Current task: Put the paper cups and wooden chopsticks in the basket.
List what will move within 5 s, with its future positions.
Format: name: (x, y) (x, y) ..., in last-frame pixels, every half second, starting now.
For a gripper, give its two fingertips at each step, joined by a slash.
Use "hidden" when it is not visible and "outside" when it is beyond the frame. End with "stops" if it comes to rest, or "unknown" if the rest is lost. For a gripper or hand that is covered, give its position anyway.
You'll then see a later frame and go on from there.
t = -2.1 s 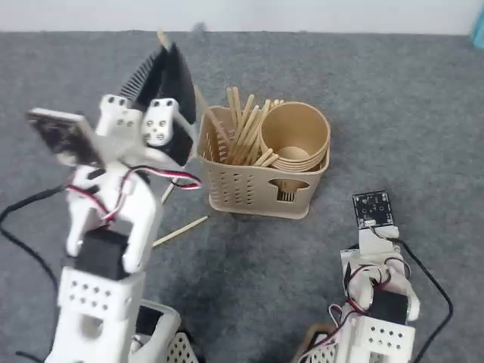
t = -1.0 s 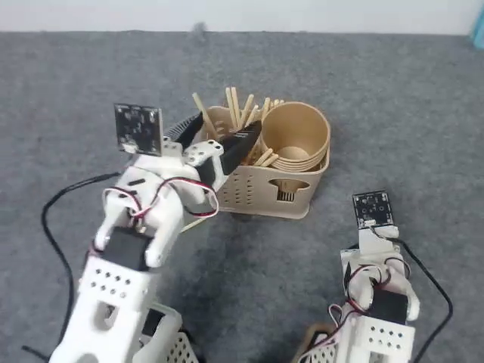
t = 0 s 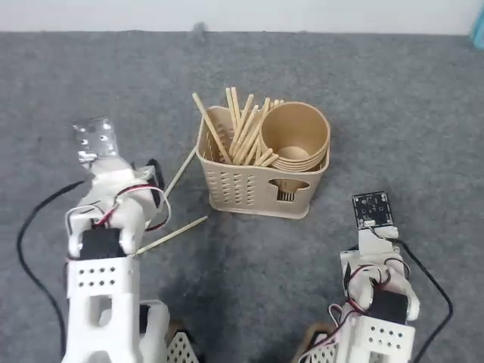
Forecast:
wooden chopstick: (165, 197) (165, 197) (165, 197) (165, 197) (163, 199) (169, 204) (146, 177) (143, 144) (127, 106) (138, 73) (185, 76)
wooden chopstick: (143, 249) (143, 249) (143, 249) (143, 249) (144, 251) (157, 265) (161, 269) stops
left gripper: (121, 168)/(154, 160) (144, 169)/(180, 161) (161, 162)/(191, 160) (166, 159)/(193, 159) (165, 159)/(187, 159) (172, 159)/(181, 159) (139, 126)/(146, 126) (128, 82)/(135, 81) (92, 50)/(103, 48) (90, 20)/(102, 18) (149, 23)/(160, 23)

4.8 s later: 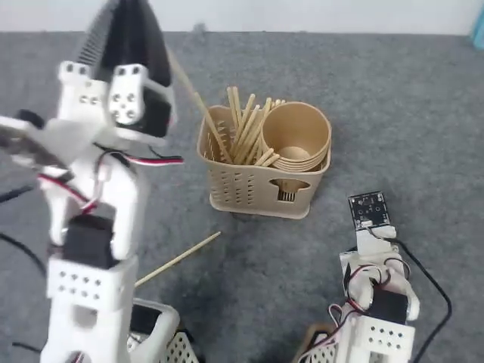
wooden chopstick: (173, 60) (203, 100) (216, 133) (209, 139) stops
left gripper: (125, 0)/(137, 0) (184, 57)/(192, 56) (209, 99)/(217, 99) (174, 96)/(219, 96) (136, 174)/(178, 175) (143, 219)/(182, 232) (160, 239)/(193, 259) (172, 240)/(203, 261) (168, 242)/(200, 259) (146, 243)/(182, 251) (123, 244)/(164, 244)

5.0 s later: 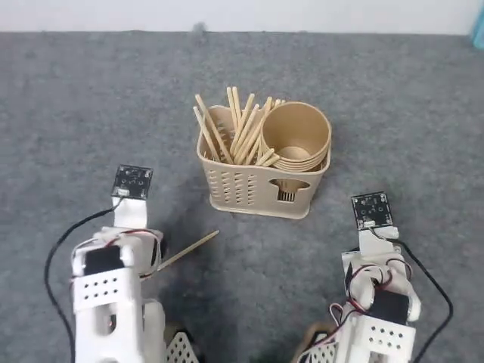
wooden chopstick: (216, 133) (216, 133) (218, 130) (226, 111) (224, 111) (222, 114) stops
wooden chopstick: (209, 139) (209, 139) (213, 134) (219, 113) (217, 110) (214, 113) stops
wooden chopstick: (159, 268) (159, 268) (159, 268) (159, 268) (156, 267) hidden hidden (116, 150) (81, 77) (166, 67) (210, 95)
beige plastic basket: (263, 162) (263, 162) (264, 160) (266, 150) (262, 149) stops
stack of brown paper cups: (296, 139) (296, 139) (296, 136) (296, 129) (291, 131) (287, 135) stops
left gripper: (123, 244)/(164, 244) (121, 238)/(160, 241) (158, 247)/(189, 266) (185, 231)/(204, 249) (192, 236)/(198, 241) (175, 238)/(182, 242) (143, 200)/(150, 201) (95, 120)/(104, 116) (36, 70)/(49, 59) (128, 31)/(140, 26) (195, 61)/(205, 59)

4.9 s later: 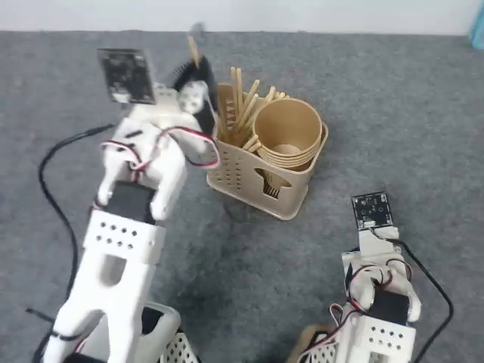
wooden chopstick: (209, 92) (211, 105) (208, 119) (206, 124) stops
left gripper: (195, 58)/(204, 55) (196, 74)/(210, 73) (154, 96)/(196, 92) (125, 130)/(176, 124) (112, 172)/(156, 165) (99, 214)/(137, 206) (105, 230)/(136, 224) (125, 229)/(148, 226) (144, 228)/(160, 228) (158, 229)/(166, 230) (158, 229)/(166, 230)
right gripper: (356, 249)/(364, 247) (356, 249)/(364, 247) (356, 249)/(364, 247) (356, 249)/(364, 247) (356, 249)/(364, 247) (356, 249)/(364, 247) (351, 250)/(358, 249) (341, 253)/(348, 251) (332, 255)/(339, 253) (338, 255)/(346, 253) (339, 255)/(346, 253)

